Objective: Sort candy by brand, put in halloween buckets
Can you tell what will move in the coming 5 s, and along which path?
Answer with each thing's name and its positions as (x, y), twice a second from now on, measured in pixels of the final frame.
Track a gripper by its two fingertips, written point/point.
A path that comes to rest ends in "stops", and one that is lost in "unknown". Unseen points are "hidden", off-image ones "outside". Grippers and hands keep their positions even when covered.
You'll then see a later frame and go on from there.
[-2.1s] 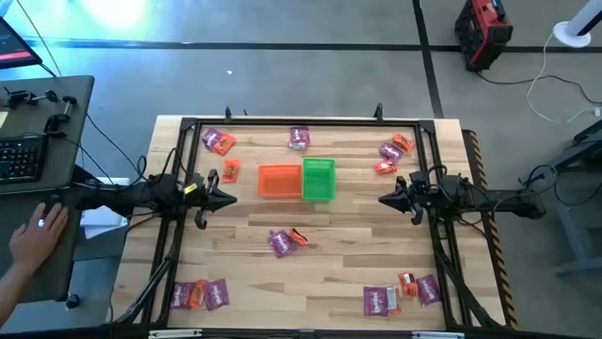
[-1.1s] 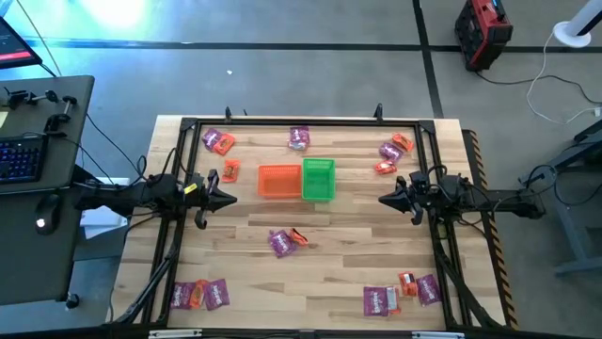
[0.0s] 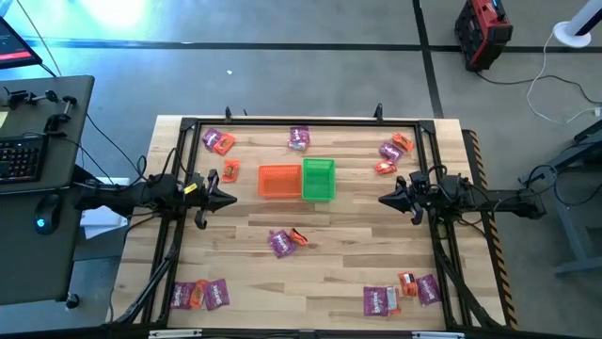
orange candy packet: (385, 168) (385, 168) (385, 168) (385, 168) (385, 168) (387, 168) (386, 163) (347, 165) (321, 175) (320, 178) (319, 181)
robot's left gripper: (237, 201)/(237, 201) (237, 201)/(237, 201) (237, 201)/(237, 201) (237, 200)/(237, 200) (228, 175)/(228, 175) (228, 172)/(228, 172) (225, 165)/(225, 165) (227, 159)/(227, 159) (251, 157)/(251, 157) (252, 141)/(252, 141) (267, 154)/(269, 156)
robot's right gripper: (379, 200)/(379, 200) (390, 166)/(390, 166) (383, 155)/(385, 154) (384, 162)/(395, 164) (385, 164)/(397, 166) (385, 166)/(395, 167) (391, 159)/(392, 159) (345, 158)/(345, 158) (325, 173)/(326, 172) (338, 157)/(348, 151) (383, 143)/(394, 142)

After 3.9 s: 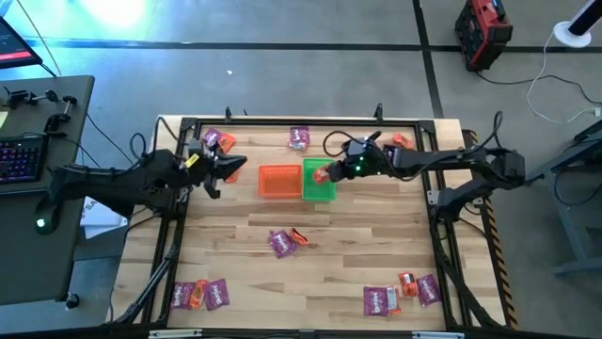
orange candy packet: (403, 142) (403, 142) (403, 142) (403, 142) (404, 142) (407, 142) hidden (322, 176) (316, 184) stops
robot's left gripper: (247, 158)/(247, 158) (252, 147)/(252, 147) (267, 153)/(267, 154) (270, 157)/(274, 161) (269, 154)/(273, 158) (266, 146)/(270, 150) (261, 138)/(265, 143) (252, 130)/(255, 135) (250, 131)/(253, 136) (250, 136)/(253, 142) (250, 137)/(253, 144)
robot's right gripper: (326, 171)/(326, 171) (324, 166)/(332, 160) (380, 145)/(392, 143) (389, 137)/(401, 140) (392, 140)/(402, 142) (399, 143)/(399, 143) (371, 132)/(371, 132) (325, 168)/(325, 168) (314, 180)/(322, 175) (312, 231)/(319, 222) (304, 248)/(308, 233)

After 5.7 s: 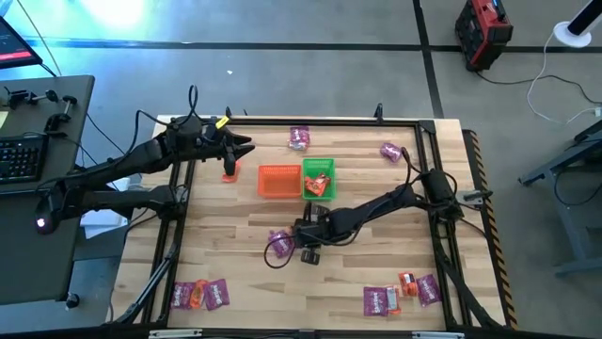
orange candy packet: (408, 283) (408, 283) (408, 283) (408, 283) (408, 283) (408, 283) (377, 249) (347, 214) (316, 180) stops
robot's right gripper: (306, 237)/(306, 236) (327, 189)/(327, 189) (324, 183)/(329, 175) (369, 245)/(376, 234) (406, 282)/(420, 278) (405, 280)/(418, 278) (409, 280)/(410, 280) (347, 214)/(347, 214) (319, 172)/(321, 171) (306, 147)/(318, 146) (297, 141)/(309, 142)

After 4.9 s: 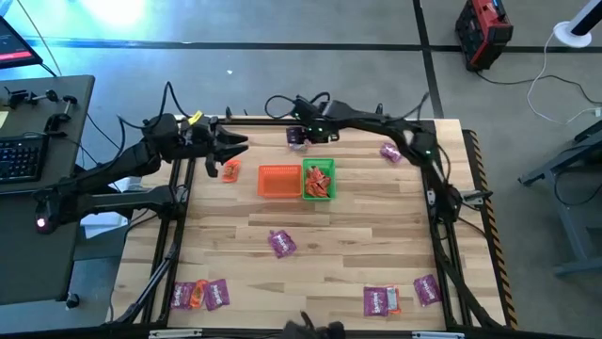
orange and white candy packet: (298, 145) (298, 145) (298, 145) (305, 144) (311, 159) (317, 173) (320, 180) stops
robot's left gripper: (248, 139)/(248, 146) (256, 147)/(257, 153) (261, 151)/(263, 157) (261, 151)/(263, 157) (260, 147)/(262, 154) (260, 147)/(263, 153) (261, 146)/(263, 151) (237, 155)/(243, 162) (229, 158)/(237, 167) (228, 164)/(235, 171) (231, 153)/(231, 153)
robot's right gripper: (299, 142)/(311, 142) (300, 147)/(312, 148) (302, 146)/(310, 147) (313, 147)/(313, 147) (334, 139)/(335, 139) (328, 173)/(328, 173) (326, 181)/(331, 174) (343, 153)/(350, 144) (341, 156)/(348, 147) (339, 160)/(347, 151) (349, 160)/(357, 151)

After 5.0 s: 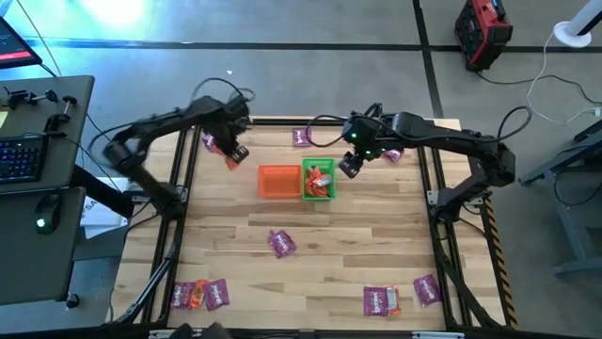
orange candy packet: (232, 159) (273, 163) (304, 165) (317, 167) stops
orange candy packet: (198, 294) (198, 294) (198, 294) (198, 294) (198, 294) (198, 294) (198, 294) (197, 293) (197, 292) (223, 243) (296, 184)
robot's left gripper: (231, 153)/(231, 153) (271, 163)/(271, 163) (310, 160)/(310, 161) (307, 164)/(312, 172) (220, 235)/(221, 247) (199, 277)/(193, 291) (199, 277)/(192, 290) (203, 278)/(197, 292) (201, 281)/(199, 285) (215, 244)/(215, 244) (289, 177)/(289, 177)
robot's right gripper: (349, 160)/(357, 151) (368, 146)/(379, 138) (369, 145)/(379, 137) (369, 145)/(379, 137) (365, 154)/(375, 146) (351, 183)/(361, 177) (350, 190)/(361, 183) (351, 188)/(361, 180) (351, 186)/(361, 178) (352, 179)/(363, 172) (339, 132)/(351, 128)

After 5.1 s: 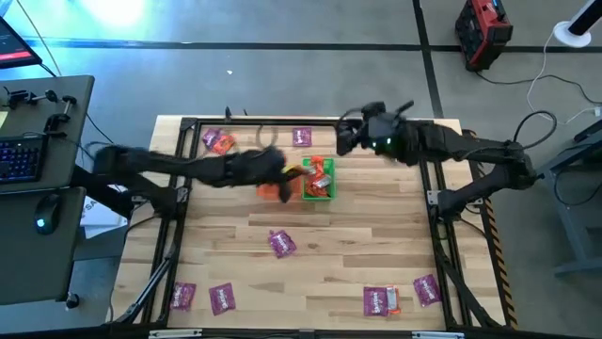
robot's left gripper: (302, 172)/(302, 172) (318, 173)/(319, 175) (295, 148)/(299, 156) (238, 130)/(249, 135) (223, 136)/(235, 140) (227, 140)/(233, 142) (232, 143)/(233, 143) (229, 138)/(230, 139) (224, 142)/(233, 148) (226, 145)/(235, 153) (230, 149)/(230, 149)
robot's right gripper: (335, 123)/(346, 119) (335, 108)/(345, 103) (338, 101)/(348, 98) (335, 103)/(346, 100) (333, 107)/(343, 104) (333, 109)/(344, 106) (334, 111)/(345, 108) (335, 112)/(346, 108) (336, 115)/(347, 112) (335, 116)/(346, 113) (334, 121)/(345, 117)

